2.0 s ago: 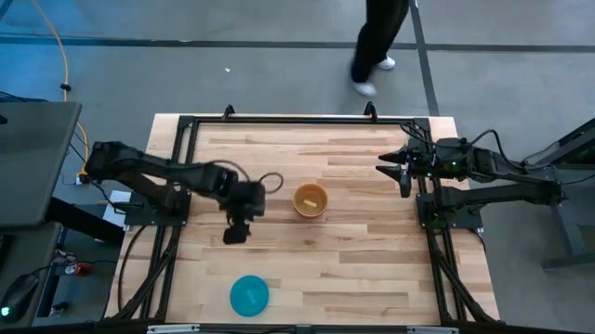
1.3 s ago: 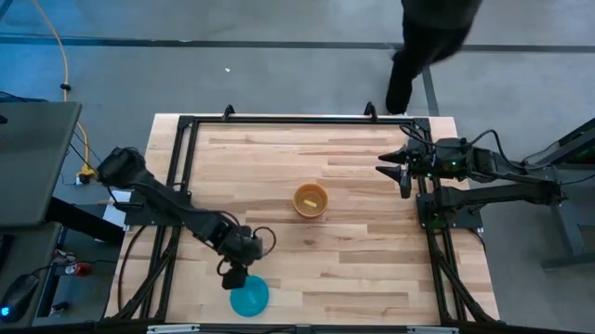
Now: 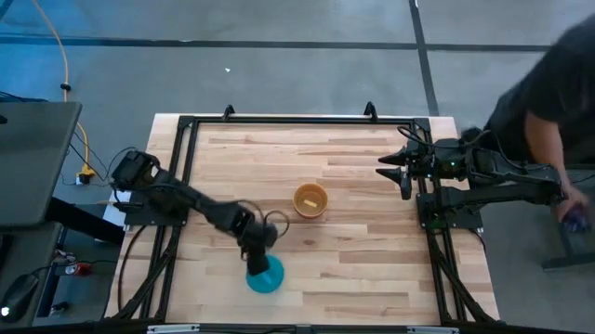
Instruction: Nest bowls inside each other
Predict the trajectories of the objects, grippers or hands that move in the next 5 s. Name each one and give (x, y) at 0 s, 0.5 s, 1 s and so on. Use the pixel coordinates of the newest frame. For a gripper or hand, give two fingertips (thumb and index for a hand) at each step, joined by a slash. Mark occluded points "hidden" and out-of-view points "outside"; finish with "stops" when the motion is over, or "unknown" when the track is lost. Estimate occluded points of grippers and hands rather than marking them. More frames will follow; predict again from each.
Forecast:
teal bowl: (265, 274) (283, 231) (302, 188) (305, 190) (308, 196) (309, 199) stops
robot's left gripper: (263, 258)/(263, 258) (287, 213)/(287, 213) (296, 172)/(296, 172) (296, 178)/(296, 178) (306, 182)/(306, 182) (300, 185)/(300, 185) (304, 183)/(309, 189) (308, 177)/(313, 188) (331, 136)/(334, 151) (315, 123)/(319, 138) (315, 128)/(319, 143)
robot's right gripper: (376, 170)/(378, 161) (376, 171)/(378, 162) (366, 178)/(366, 169) (368, 179)/(367, 170) (365, 181)/(365, 172) (364, 183)/(364, 174) (363, 183)/(363, 174) (362, 185)/(362, 176) (363, 181)/(364, 171) (375, 191)/(372, 180) (389, 190)/(386, 178)

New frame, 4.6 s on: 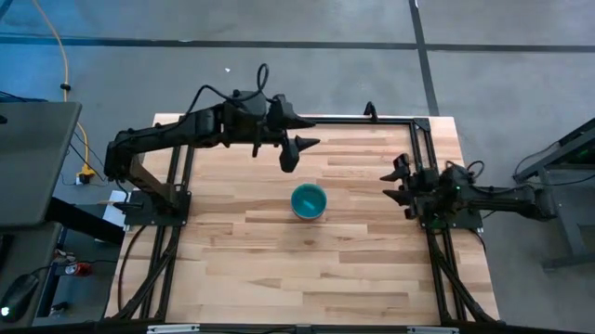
hand on the right: outside outside outside outside outside (426, 98)/(421, 102) (365, 31)/(358, 30) (326, 39)/(322, 50) outside outside outside
robot's left gripper: (314, 125)/(319, 140) (314, 128)/(319, 143) (315, 130)/(319, 145) (314, 128)/(318, 143) (315, 127)/(320, 142) (318, 155)/(315, 170) (310, 169)/(306, 183) (306, 171)/(300, 187) (265, 145)/(255, 168) (179, 119)/(173, 142) (117, 115)/(113, 138)
robot's right gripper: (380, 191)/(378, 180) (389, 190)/(386, 178) (388, 196)/(384, 185) (379, 193)/(378, 182) (376, 189)/(376, 179) (374, 199)/(372, 189) stops

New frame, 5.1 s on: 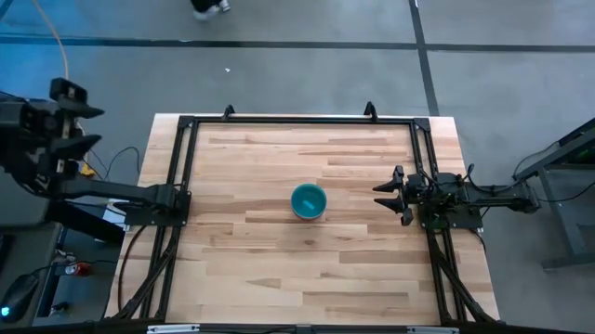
robot's left gripper: (107, 111)/(104, 134) (99, 110)/(99, 131) (151, 125)/(149, 144) (199, 148)/(197, 164) (217, 159)/(214, 174) (217, 162)/(214, 177) (204, 160)/(201, 176) (184, 155)/(182, 172) (223, 175)/(220, 190) (234, 184)/(231, 197) (235, 189)/(232, 203)

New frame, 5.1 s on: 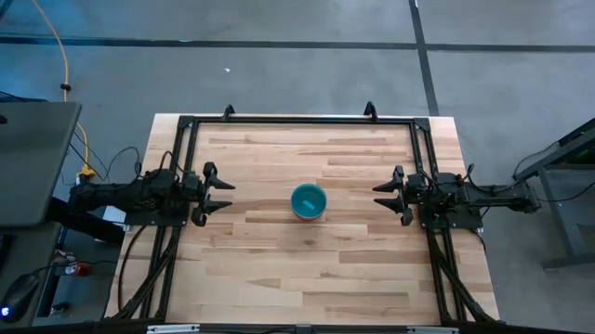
robot's left gripper: (235, 189)/(232, 203) (233, 197)/(228, 212) (234, 200)/(228, 214) (233, 200)/(228, 215) (234, 197)/(229, 211) (236, 189)/(233, 203) stops

